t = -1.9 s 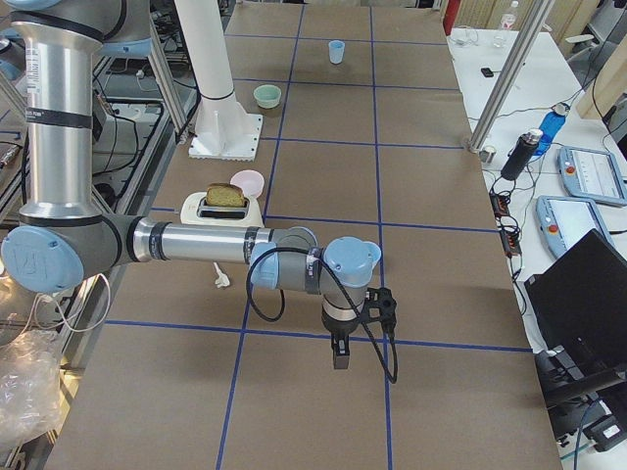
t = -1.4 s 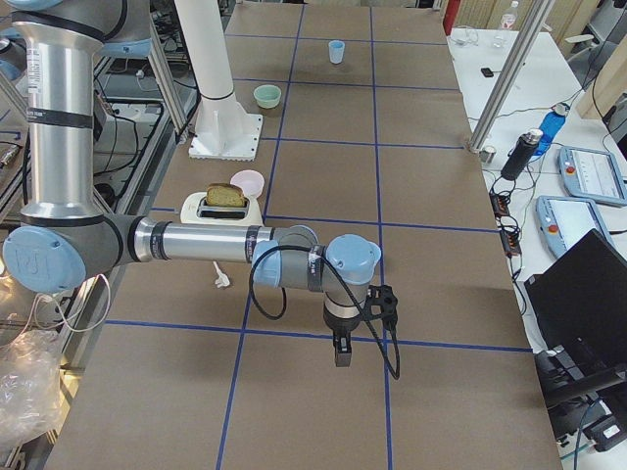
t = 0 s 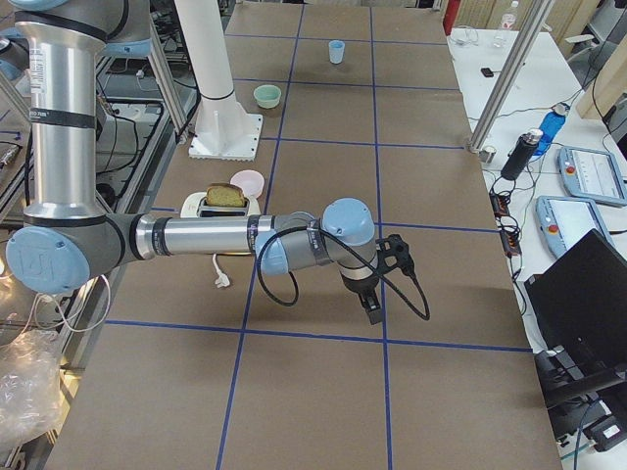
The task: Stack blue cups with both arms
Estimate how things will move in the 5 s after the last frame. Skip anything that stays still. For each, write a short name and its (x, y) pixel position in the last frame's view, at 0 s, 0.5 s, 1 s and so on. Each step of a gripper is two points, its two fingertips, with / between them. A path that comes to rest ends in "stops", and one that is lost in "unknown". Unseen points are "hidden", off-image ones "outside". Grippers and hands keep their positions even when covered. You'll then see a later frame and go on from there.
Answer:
light blue cup: (336, 52) (336, 52) (336, 52) (336, 52) (335, 52) (338, 52) (345, 54) (345, 82) (343, 111) (340, 125) (336, 132)
robot's left gripper: outside outside (353, 13)/(351, 20) (346, 33)/(343, 41) (341, 43)/(338, 49) (339, 46)/(339, 47) (348, 48)/(348, 48) (356, 70)/(356, 70) (346, 105)/(346, 106) (340, 118)/(340, 118) (338, 125)/(338, 125)
robot's right gripper: (361, 285)/(375, 318) (366, 271)/(378, 302) (368, 266)/(378, 295) stops

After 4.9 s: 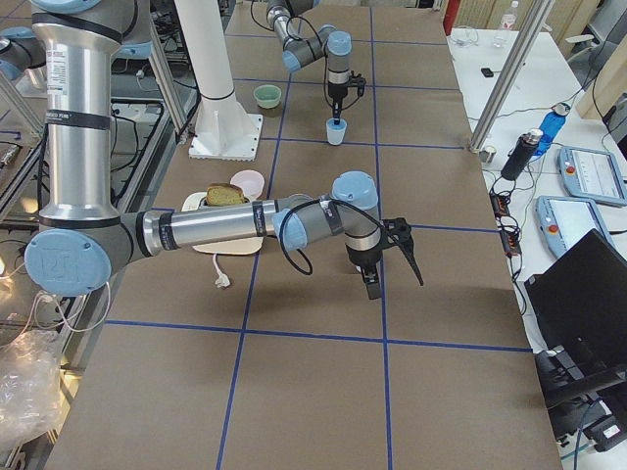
light blue cup: (366, 258) (366, 258) (366, 258) (366, 258) (366, 258) (366, 258) (368, 257) (369, 257) (370, 255) (374, 211) (377, 167)
robot's left gripper: (338, 124)/(338, 124) (338, 126)/(338, 127) (346, 108)/(344, 117) (366, 56)/(362, 67) (382, 0)/(376, 10) outside outside outside outside outside outside
robot's right gripper: (367, 268)/(375, 297) (367, 268)/(374, 297) (367, 268)/(375, 297) (364, 259)/(372, 289) (362, 254)/(370, 282) (378, 251)/(388, 278) (376, 248)/(387, 272) (373, 258)/(382, 278) (376, 264)/(377, 266) (379, 246)/(379, 247) (382, 185)/(382, 186)

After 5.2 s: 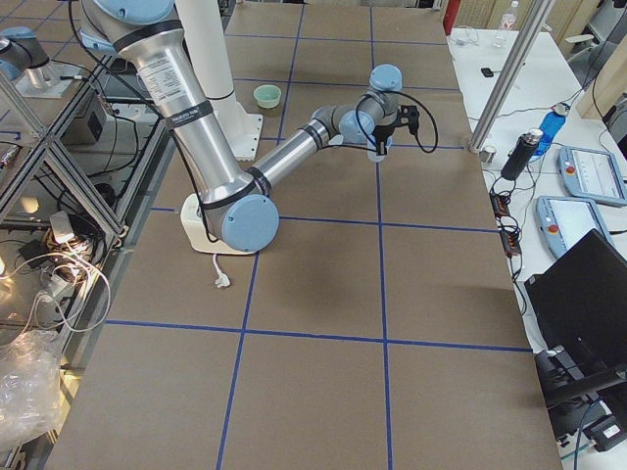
light blue cup: (378, 147) (363, 137) (347, 128) (336, 122) (335, 126) (334, 131) stops
robot's right gripper: (378, 152)/(378, 153) (351, 114)/(351, 114) (338, 118)/(338, 119) (333, 126)/(333, 126) (333, 131)/(332, 133) (342, 121)/(338, 133) (374, 119)/(373, 134) (407, 162)/(414, 182) (398, 240)/(408, 267) (363, 292)/(368, 322) (354, 300)/(357, 331)

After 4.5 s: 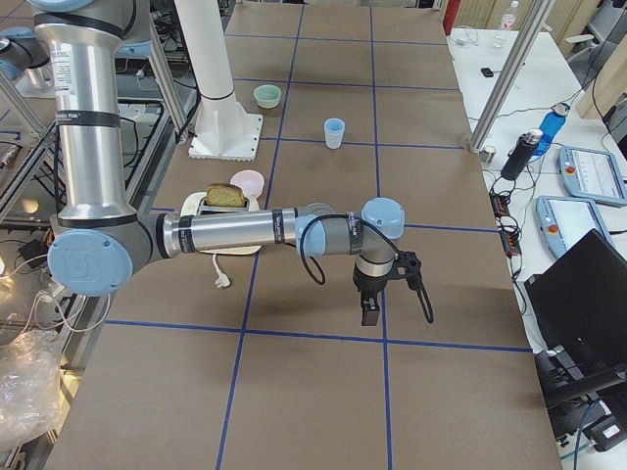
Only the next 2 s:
robot's right gripper: (362, 292)/(367, 323) (353, 300)/(356, 331) (350, 303)/(353, 335) stops

